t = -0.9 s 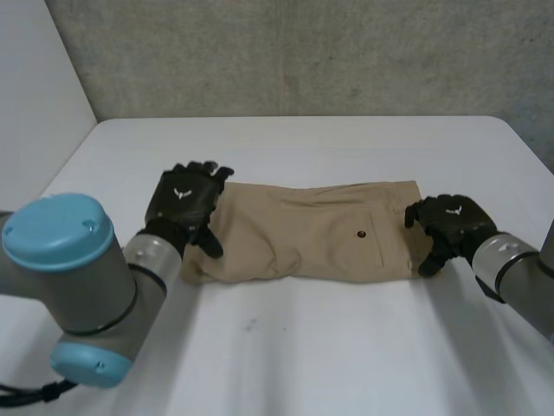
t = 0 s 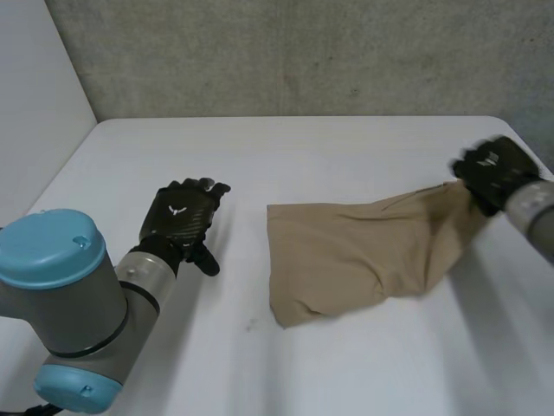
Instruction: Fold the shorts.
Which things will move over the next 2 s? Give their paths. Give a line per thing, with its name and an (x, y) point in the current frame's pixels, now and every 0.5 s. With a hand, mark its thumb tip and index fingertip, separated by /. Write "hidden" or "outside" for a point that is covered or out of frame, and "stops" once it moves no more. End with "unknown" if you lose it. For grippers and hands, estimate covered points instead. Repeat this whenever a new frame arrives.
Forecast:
khaki shorts: (365, 251) (319, 261) stops
left robot hand: (215, 271)/(229, 188) (213, 237)/(226, 149) (279, 259)/(293, 179) (263, 300)/(277, 229) (257, 235)/(277, 153)
right robot hand: (478, 205)/(454, 173) (293, 315)/(236, 261) (351, 257)/(325, 191) (365, 281)/(342, 220) (380, 244)/(353, 174)

